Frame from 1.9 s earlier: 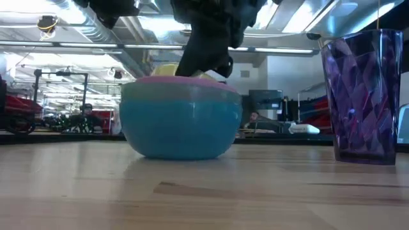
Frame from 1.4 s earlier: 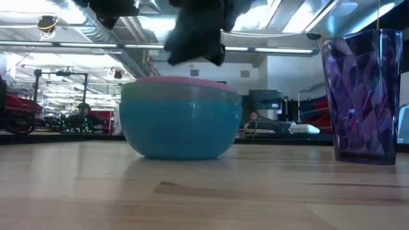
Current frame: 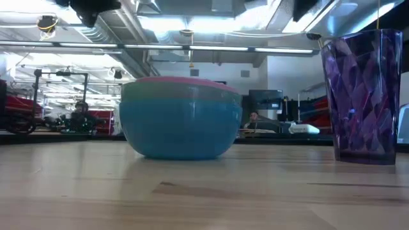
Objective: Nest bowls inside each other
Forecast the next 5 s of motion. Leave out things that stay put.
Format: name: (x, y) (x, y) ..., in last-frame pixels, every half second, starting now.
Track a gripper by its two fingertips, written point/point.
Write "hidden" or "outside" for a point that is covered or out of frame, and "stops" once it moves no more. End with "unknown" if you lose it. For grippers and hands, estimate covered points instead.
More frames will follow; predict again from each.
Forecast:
purple faceted tumbler: (363, 96) (363, 96) (363, 96) (363, 96) (353, 97) (327, 97) (301, 97) (287, 99) (277, 100) (272, 100) (271, 100)
left gripper: (121, 6)/(91, 27) (120, 9)/(90, 29) (120, 13)/(89, 32) (120, 15)/(89, 33) (120, 15)/(89, 34) (120, 15)/(89, 34) (120, 15)/(89, 34) (120, 15)/(89, 34) (121, 17)/(90, 35) stops
right gripper: (295, 21)/(323, 0) (321, 29)/(347, 18) (346, 37)/(371, 35) (361, 52)/(380, 54) (350, 67)/(361, 67) (323, 69)/(334, 68) (296, 72)/(306, 69) (281, 74)/(291, 71) (271, 76)/(281, 73) (267, 77)/(276, 74) (265, 75)/(275, 73)

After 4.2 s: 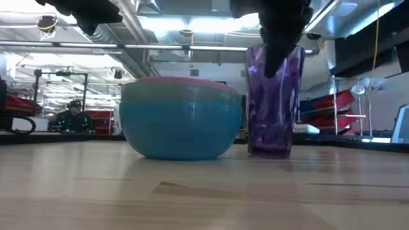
left gripper: (122, 18)/(90, 35) (122, 18)/(90, 35) (122, 19)/(90, 36) (122, 19)/(90, 36) (121, 17)/(90, 35) (101, 3)/(78, 18) (90, 1)/(70, 27) (90, 9)/(68, 45) (94, 25)/(70, 58) (98, 40)/(73, 72) (99, 42)/(74, 67)
right gripper: (268, 77)/(277, 74) (266, 76)/(276, 73) (264, 75)/(274, 72) (261, 64)/(272, 62) (253, 20)/(278, 15) outside outside (315, 10)/(339, 27) (319, 37)/(350, 61) (323, 63)/(362, 94) (321, 68)/(364, 96)

